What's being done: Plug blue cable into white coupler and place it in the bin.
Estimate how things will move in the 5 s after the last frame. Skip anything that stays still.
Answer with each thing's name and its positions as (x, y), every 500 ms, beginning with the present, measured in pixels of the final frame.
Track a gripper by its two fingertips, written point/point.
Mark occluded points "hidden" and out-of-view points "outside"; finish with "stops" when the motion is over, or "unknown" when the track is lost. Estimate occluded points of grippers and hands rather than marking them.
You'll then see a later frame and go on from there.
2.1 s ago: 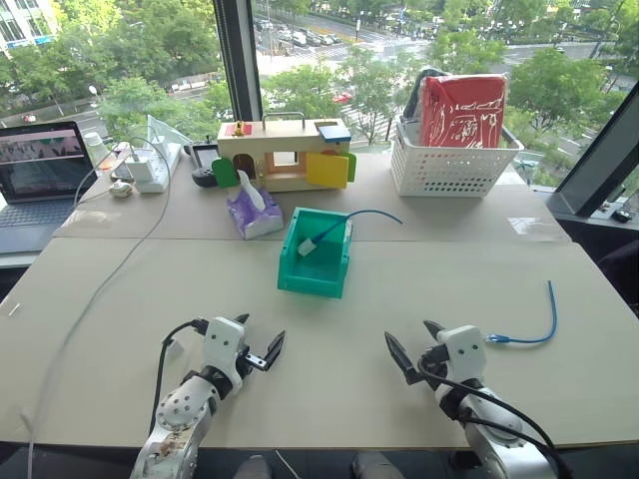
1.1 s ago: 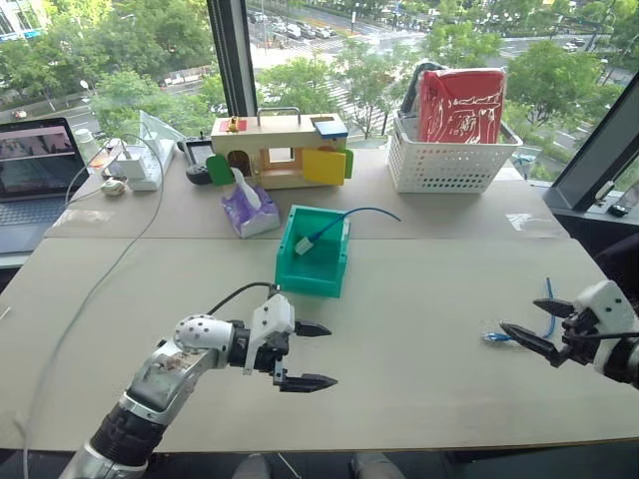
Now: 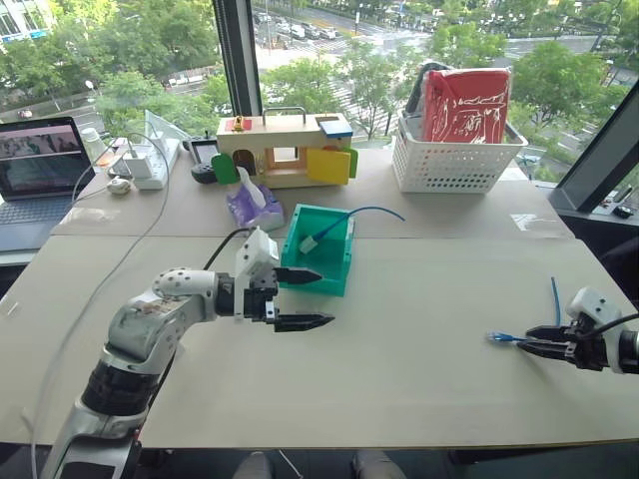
blue network cable: (536, 327) (505, 340) (404, 340) (389, 336) (387, 332) (377, 317) (379, 321) (384, 320) (388, 320) (406, 314) (422, 309)
left gripper: (323, 277)/(335, 317) (312, 291)/(324, 332) (304, 304)/(313, 348) (305, 320)/(310, 363) (332, 322)/(334, 355) (336, 341)/(338, 350) (335, 330)/(335, 362) (336, 333)/(337, 354) (336, 335)/(338, 346) (355, 332)/(357, 339) (376, 330)/(378, 339)
right gripper: (515, 343)/(525, 332) (481, 337)/(485, 333) (382, 352)/(383, 341) (360, 358)/(360, 321) (374, 322)/(388, 283) (384, 314)/(404, 278) (381, 298)/(402, 263) (384, 305)/(404, 271) (386, 311)/(406, 278) (390, 335)/(401, 315) (381, 334)/(385, 329)

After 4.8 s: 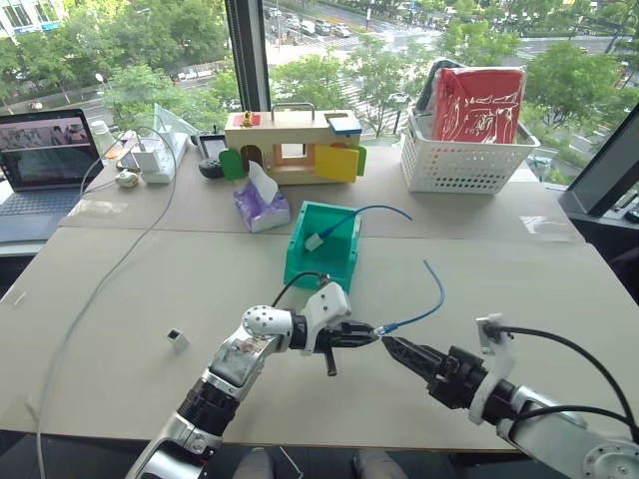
blue network cable: (422, 307) (421, 310) (419, 317) (418, 311) (417, 305) (413, 311) (411, 310) (440, 285) (438, 230) (396, 204) (372, 204)
left gripper: (376, 329)/(378, 338) (374, 331)/(377, 339) (373, 337)/(376, 346) (372, 335)/(375, 344) (371, 332)/(374, 341) (370, 336)/(373, 345) (367, 335)/(370, 344) (354, 306)/(362, 332) (286, 234)/(304, 265) (168, 235)/(199, 257) (137, 302)/(172, 317)
right gripper: (381, 338)/(386, 336) (381, 327)/(383, 317) (373, 333)/(369, 320) (376, 336)/(373, 325) (378, 338)/(377, 329) (373, 336)/(369, 324) (375, 334)/(373, 327) (407, 316)/(407, 311) (415, 291)/(417, 287) (386, 274)/(389, 269) (365, 267)/(368, 263)

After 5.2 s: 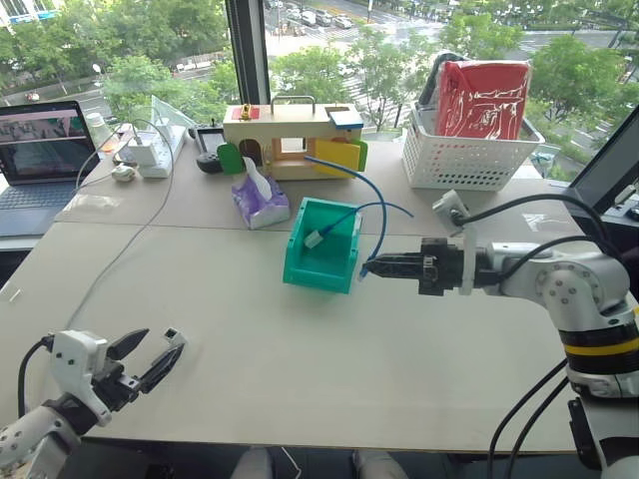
blue network cable: (369, 204) (380, 207) (394, 210) (422, 222) (453, 225) (459, 222) (455, 223) (450, 223) (423, 257) (413, 282) (408, 283)
white coupler: (175, 342) (174, 340) (211, 328) (306, 319) (350, 328) (354, 330) (354, 330) (354, 330) (367, 327) stops
left gripper: (150, 328)/(184, 343) (173, 333)/(196, 345) (225, 319)/(232, 328) (322, 318)/(324, 331) (365, 329)/(366, 343) (365, 330)/(367, 345) (362, 329)/(364, 344) (358, 328)/(361, 343) (369, 325)/(372, 340) stops
right gripper: (362, 266)/(365, 262) (369, 270)/(372, 266) (379, 273)/(382, 269) (398, 282)/(401, 278) (419, 286)/(422, 282) (424, 285)/(427, 281) (421, 285)/(424, 281) (418, 285)/(421, 281) (385, 297)/(387, 292) (376, 319)/(378, 314) (371, 318)/(373, 313)

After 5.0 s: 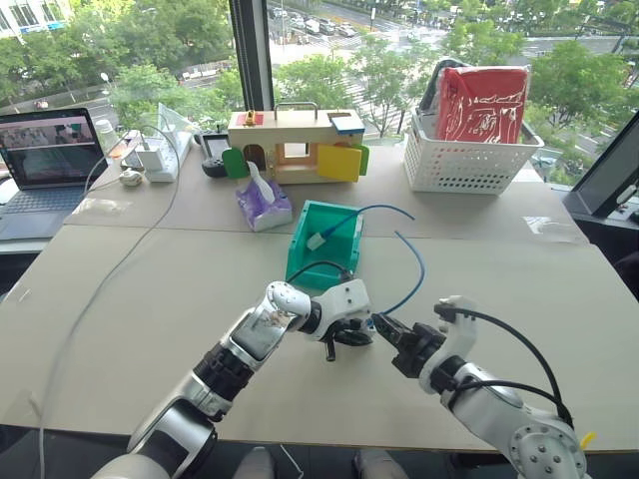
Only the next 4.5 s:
blue network cable: (408, 283) (414, 285) (415, 283) (410, 278) (404, 277) (391, 279) (382, 281) (418, 245) (463, 200) (440, 140)
white coupler: (367, 328) (367, 329) (366, 329) (366, 329) (364, 330) (357, 332) (352, 335) (373, 298) (398, 252) (371, 206)
left gripper: (369, 327)/(372, 342) (369, 328)/(372, 343) (368, 328)/(371, 343) (368, 328)/(371, 343) (366, 329)/(369, 344) (358, 331)/(361, 345) (354, 334)/(357, 349) (335, 323)/(342, 340) (310, 308)/(321, 328) (281, 296)/(297, 317)
right gripper: (371, 318)/(373, 313) (376, 318)/(378, 313) (379, 318)/(381, 314) (377, 318)/(380, 314) (371, 319)/(375, 315) (361, 322)/(365, 318) (357, 325)/(361, 322) (384, 287)/(388, 284) (418, 240)/(421, 236) (391, 189)/(394, 184)

